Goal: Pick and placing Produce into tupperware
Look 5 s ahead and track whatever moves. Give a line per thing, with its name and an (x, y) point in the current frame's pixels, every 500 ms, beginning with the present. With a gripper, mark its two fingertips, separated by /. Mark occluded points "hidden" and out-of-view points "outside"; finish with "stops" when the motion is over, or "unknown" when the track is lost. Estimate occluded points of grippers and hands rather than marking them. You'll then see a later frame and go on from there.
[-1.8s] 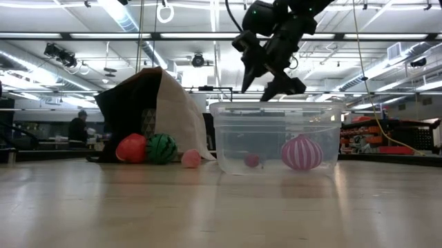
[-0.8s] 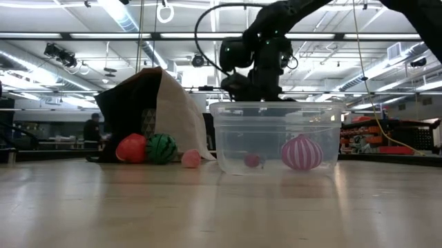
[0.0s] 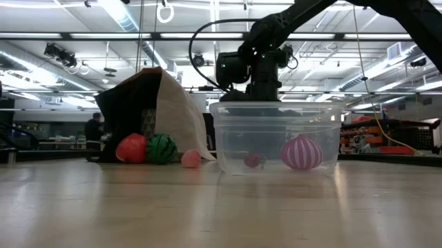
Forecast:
robot's right gripper: (253, 149)/(270, 153) (248, 150)/(267, 154) (248, 151)/(267, 155) (252, 157)/(270, 160) (252, 157)/(268, 160) (252, 156)/(267, 159) (252, 156)/(259, 158) (253, 157)/(255, 157) (252, 141)/(260, 144) (258, 127)/(272, 131) (277, 131)/(292, 134)

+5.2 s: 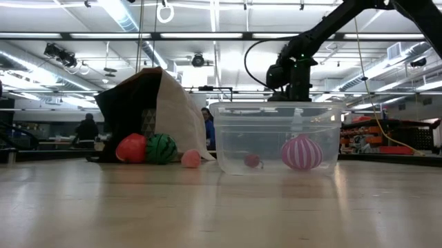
small dark plum: hidden hidden hidden hidden hidden hidden hidden hidden hidden (254, 70) (255, 32)
robot's right gripper: (287, 133)/(303, 135) (279, 144)/(296, 147) (272, 145)/(289, 149) (268, 150)/(286, 154) (268, 155)/(285, 158) (273, 156)/(286, 158) (271, 156)/(282, 158) (273, 156)/(280, 157) (271, 152)/(278, 154) (253, 89)/(258, 94) (252, 18)/(256, 28)

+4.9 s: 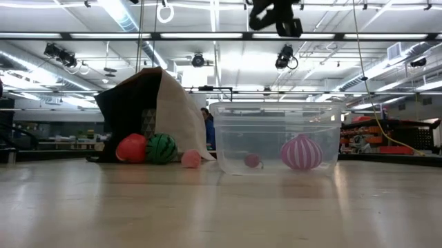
small dark plum: (256, 23) (253, 67) (271, 84) (278, 89) (291, 113) (291, 113) (288, 127) (285, 144) (282, 161) stops
robot's left gripper: (139, 3)/outside (139, 3)/outside (138, 3)/outside (138, 3)/outside (139, 3)/outside (139, 3)/outside (139, 3)/outside (138, 3)/outside outside outside (200, 56)/(195, 52)
robot's right gripper: (252, 19)/(257, 29) (251, 64)/(254, 72) (273, 81)/(272, 87) (280, 86)/(277, 92) (293, 112)/(289, 117) (292, 112)/(289, 117) (293, 111)/(290, 119) (305, 69)/(304, 70) (338, 49)/(338, 49) (359, 63)/(359, 63) (373, 58)/(373, 59)

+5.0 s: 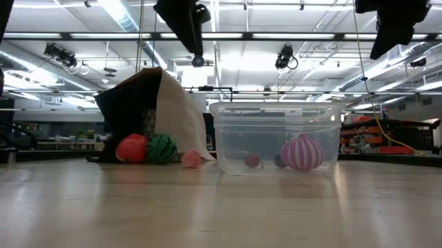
robot's left gripper: (200, 56)/(195, 52) (210, 69)/(211, 66) (169, 87)/(170, 87) (167, 123)/(164, 128) (184, 127)/(178, 131) (183, 129)/(175, 131) (195, 140)/(186, 142) (190, 143)/(182, 142) (194, 150)/(186, 151) (196, 160)/(188, 162) (198, 160)/(190, 161)
robot's right gripper: (373, 58)/(373, 59) (401, 88)/(401, 89) (415, 97)/(414, 98) (411, 94)/(411, 94) (405, 91)/(406, 92) (402, 91)/(402, 91) stops

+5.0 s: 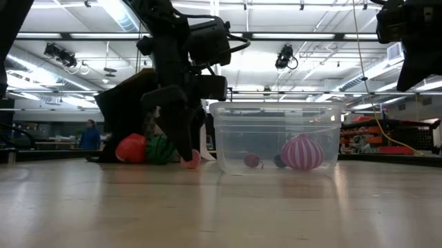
pink toy peach: (191, 159) (190, 159) (189, 159) (183, 146) (192, 97) (210, 56) (227, 47) (244, 38) (264, 68) (272, 95) (274, 102)
robot's left gripper: (198, 160)/(190, 162) (196, 160)/(190, 162) (195, 160)/(191, 161) (187, 156)/(182, 156) (204, 104)/(199, 101) (204, 38)/(201, 32) (220, 37)/(218, 30) (239, 45)/(237, 38) (273, 73)/(274, 66) (271, 103)/(271, 98) (277, 105)/(280, 100)

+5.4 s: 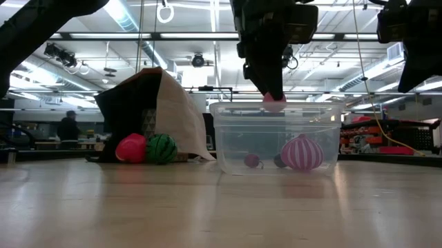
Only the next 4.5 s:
pink toy peach: (274, 102) (261, 135) (247, 159) (243, 159) stops
robot's left gripper: (275, 106)/(278, 100) (274, 106)/(277, 100) (274, 105)/(278, 99) (262, 54)/(270, 48) (221, 41)/(233, 38) outside (119, 45)/(137, 40) (138, 39)/(159, 33) (183, 75)/(201, 72) (169, 95)/(199, 94)

